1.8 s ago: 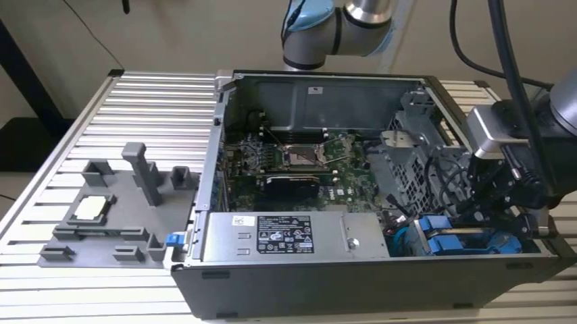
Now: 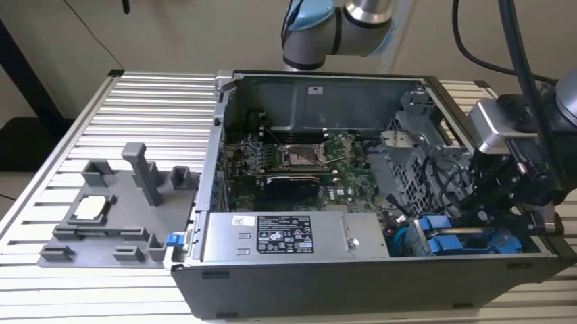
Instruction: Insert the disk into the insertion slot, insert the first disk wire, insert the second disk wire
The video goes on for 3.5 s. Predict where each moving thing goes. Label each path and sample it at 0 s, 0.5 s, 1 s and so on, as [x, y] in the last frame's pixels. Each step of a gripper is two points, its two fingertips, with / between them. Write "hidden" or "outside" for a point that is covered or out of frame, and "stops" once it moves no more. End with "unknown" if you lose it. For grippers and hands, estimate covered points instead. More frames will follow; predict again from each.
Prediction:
gripper: [468, 207]/[473, 217] [476, 197]/[481, 207] [481, 192]/[486, 202] [482, 190]/[487, 201] [483, 189]/[488, 199] [484, 188]/[489, 198] stops

